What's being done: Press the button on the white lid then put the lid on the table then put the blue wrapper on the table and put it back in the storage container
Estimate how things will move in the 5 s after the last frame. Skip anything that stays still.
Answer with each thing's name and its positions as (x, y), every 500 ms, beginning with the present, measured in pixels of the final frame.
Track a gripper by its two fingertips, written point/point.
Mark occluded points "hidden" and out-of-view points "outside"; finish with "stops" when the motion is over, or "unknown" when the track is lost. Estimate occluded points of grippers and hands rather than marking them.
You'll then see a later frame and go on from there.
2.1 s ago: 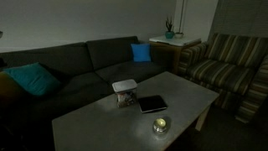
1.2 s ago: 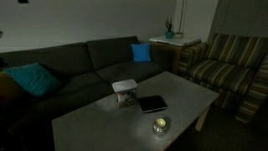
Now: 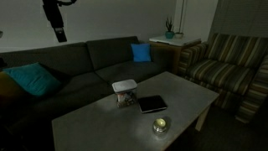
gripper: (66, 41)/(63, 38) (67, 35)/(64, 35) (94, 32)/(85, 35) (116, 46)/(103, 46) (115, 47)/(102, 47) (127, 52)/(112, 52) (126, 58)/(111, 56) (123, 59)/(108, 58) (130, 69)/(116, 68) (133, 75)/(120, 74) (130, 77)/(118, 75)

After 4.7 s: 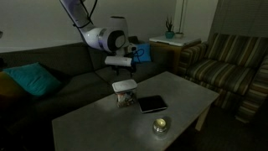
gripper: (131, 76)/(119, 75) (131, 76)/(119, 75) (130, 80)/(118, 78) (128, 85)/(120, 84) (126, 83)/(124, 83) (124, 84)/(124, 84) (124, 86)/(124, 86) (125, 85)/(125, 85) (125, 85)/(125, 85) (128, 84)/(128, 84) (129, 83)/(129, 83)

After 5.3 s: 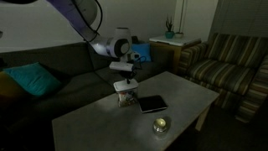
gripper: (129, 83)/(129, 83) (128, 82)/(128, 82) (127, 83)/(127, 83) (126, 84)/(126, 84) (126, 85)/(126, 85) (126, 85)/(126, 85) (127, 83)/(126, 83) (127, 79)/(127, 79) (129, 81)/(123, 80) (134, 81)/(122, 79) (134, 83)/(123, 82)

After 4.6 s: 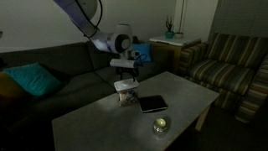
white lid: (126, 85) (126, 85) (127, 85) (127, 85) (126, 82) (125, 80) (121, 84) (118, 96) (118, 107) (123, 112) (128, 111)
gripper: (134, 81)/(123, 80) (134, 83)/(123, 82) (132, 83)/(124, 83) (131, 83)/(125, 82) (130, 81)/(124, 80) (130, 78)/(123, 77) (126, 82)/(119, 81) (122, 92)/(115, 90) (122, 106)/(115, 103) (128, 113)/(122, 110) (132, 109)/(126, 106)

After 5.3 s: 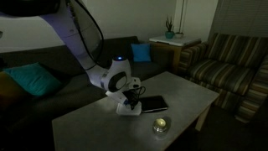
gripper: (133, 108)/(127, 105) (134, 106)/(125, 101) (135, 98)/(124, 94) (135, 85)/(123, 82) (133, 76)/(120, 76) (134, 75)/(122, 76) (131, 76)/(120, 77) (127, 77)/(115, 77) (127, 80)/(115, 79) (125, 80)/(113, 80) (127, 82)/(115, 82)

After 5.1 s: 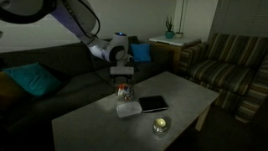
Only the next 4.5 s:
gripper: (127, 82)/(116, 83) (128, 84)/(116, 85) (128, 84)/(117, 84) (128, 84)/(117, 84) (129, 83)/(118, 84) (128, 83)/(116, 83) (126, 83)/(114, 83) (126, 88)/(115, 87) (130, 92)/(118, 91) (130, 91)/(118, 91)

